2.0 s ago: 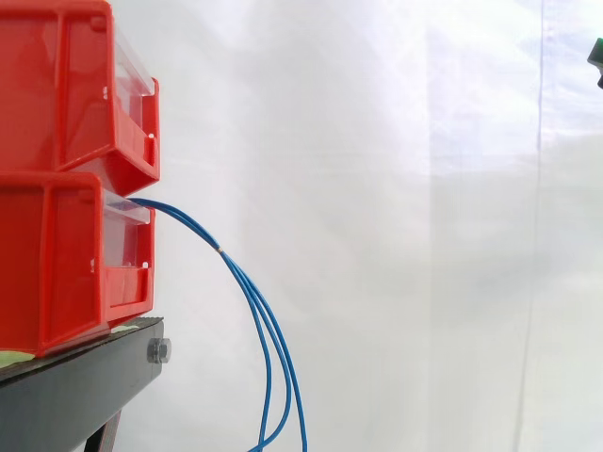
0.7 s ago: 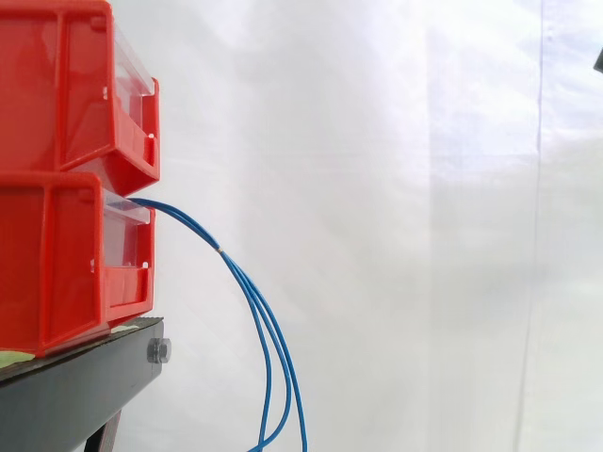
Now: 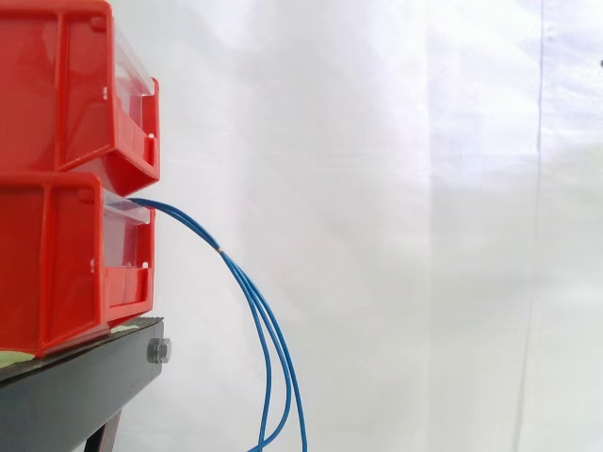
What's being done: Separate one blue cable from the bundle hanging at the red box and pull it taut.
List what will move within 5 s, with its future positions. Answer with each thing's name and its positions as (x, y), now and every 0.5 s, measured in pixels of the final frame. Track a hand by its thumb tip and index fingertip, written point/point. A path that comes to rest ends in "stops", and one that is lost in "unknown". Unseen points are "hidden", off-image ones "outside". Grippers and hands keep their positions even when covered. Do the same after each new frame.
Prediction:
five-fingered robot hand: outside (601, 0)/(577, 24) (601, 19)/(524, 127) (560, 62)/(467, 163) (522, 102)/(418, 197) (499, 138)/(399, 232) (474, 197)/(382, 290) (463, 207)/(376, 297) (449, 243)/(365, 329) (399, 280)/(320, 366) (348, 308)/(265, 396)

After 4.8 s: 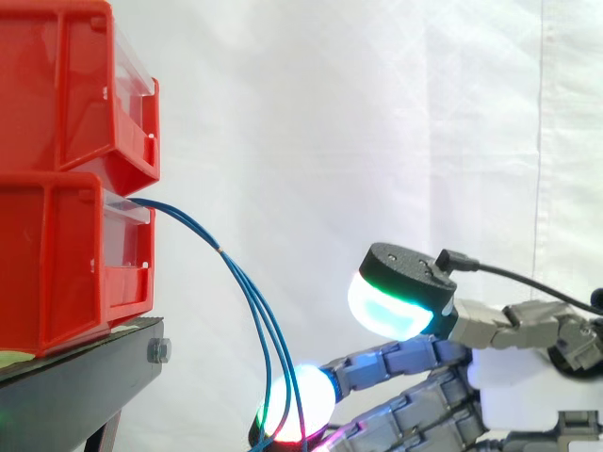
blue cable bundle: (256, 299) (256, 299) (256, 299) (262, 299) (269, 298) (282, 295) (293, 292) (294, 292) (277, 298) (281, 294) (291, 288)
five-fingered robot hand: (371, 313)/(292, 398) (314, 301)/(225, 393) (310, 265)/(209, 363) (314, 230)/(208, 320) (317, 214)/(211, 295) (315, 219)/(224, 287) (310, 202)/(234, 270) (302, 203)/(236, 268) (295, 236)/(231, 301) (293, 238)/(233, 298) (292, 231)/(237, 285)

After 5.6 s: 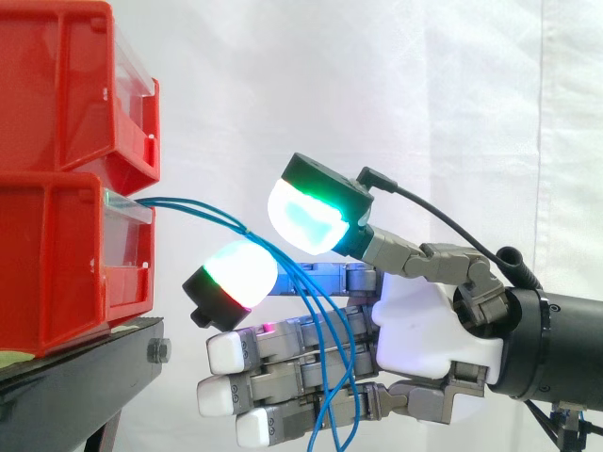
blue cable bundle: (303, 281) (307, 281) (308, 278) (305, 278) (303, 278) (304, 271) (305, 267) (312, 264) (319, 265) (323, 267) (311, 274)
five-fingered robot hand: (290, 223)/(242, 269) (291, 241)/(243, 266) (289, 229)/(244, 263) (285, 225)/(244, 264) (283, 231)/(244, 263) (276, 219)/(239, 251) (267, 218)/(228, 244) (279, 233)/(233, 240) (289, 215)/(251, 244) (297, 200)/(264, 249) (301, 193)/(257, 263)

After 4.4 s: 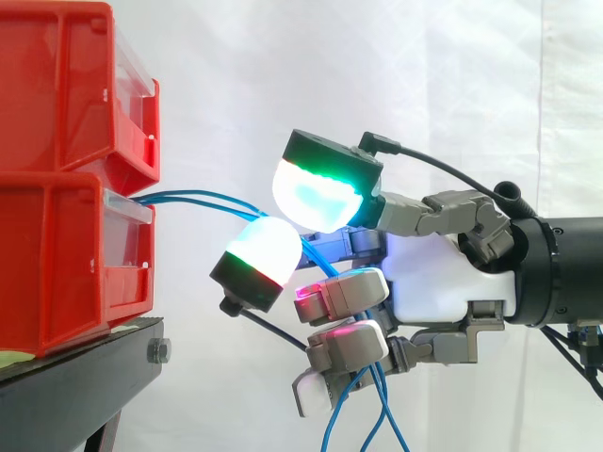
blue cable bundle: (325, 266) (313, 273) (305, 276) (313, 265) (322, 254) (321, 253) (298, 287) (301, 284) (303, 282) (309, 274) (314, 274)
five-fingered robot hand: (297, 202)/(265, 247) (300, 195)/(258, 260) (300, 189)/(253, 268) (289, 188)/(248, 250) (278, 187)/(243, 232) (274, 177)/(240, 228) (293, 211)/(258, 289) (302, 219)/(265, 292) (305, 223)/(269, 296) (296, 226)/(263, 276) (292, 242)/(256, 266)

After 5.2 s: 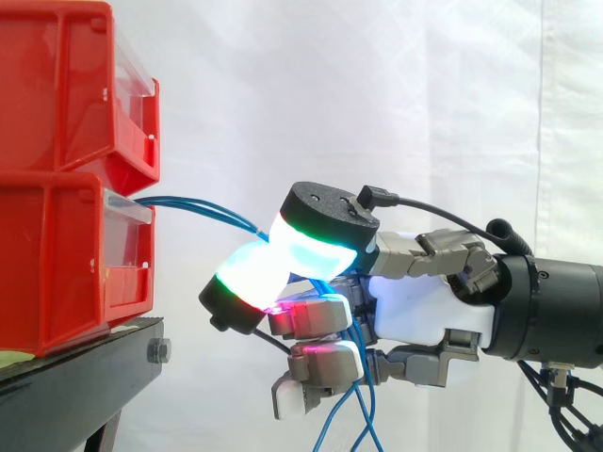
blue cable bundle: (315, 277) (308, 279) (302, 281) (291, 287) (291, 287) (292, 290) (290, 287) stops
five-fingered robot hand: (293, 252)/(254, 269) (293, 235)/(257, 274) (292, 217)/(260, 280) (284, 220)/(255, 299) (285, 236)/(253, 301) (285, 249)/(257, 315) (276, 241)/(247, 299) (267, 234)/(238, 284) (265, 236)/(237, 282) (266, 240)/(240, 284) (267, 244)/(242, 285)

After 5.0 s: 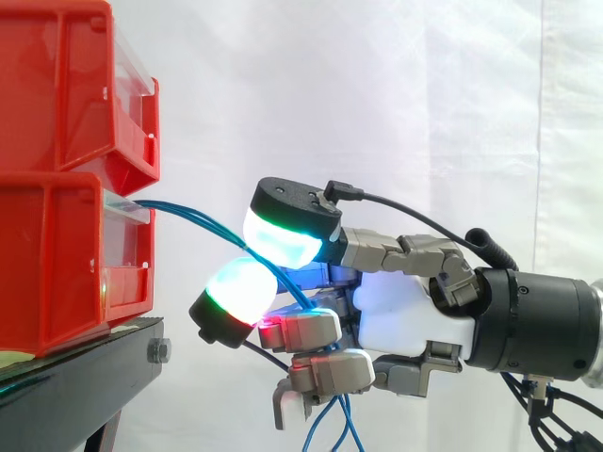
blue cable bundle: (289, 284) (294, 280) (303, 284) (318, 309) (319, 299) (319, 296) (318, 287) (321, 274) (325, 262) (327, 251) (326, 249)
five-fingered robot hand: (267, 244)/(242, 285) (268, 238)/(243, 274) (283, 246)/(259, 284) (318, 289)/(302, 333) (324, 280)/(303, 324) (329, 278)/(301, 317) (326, 267)/(296, 304) (327, 248)/(291, 285) (328, 228)/(286, 267) (328, 213)/(281, 251) (326, 214)/(277, 246)

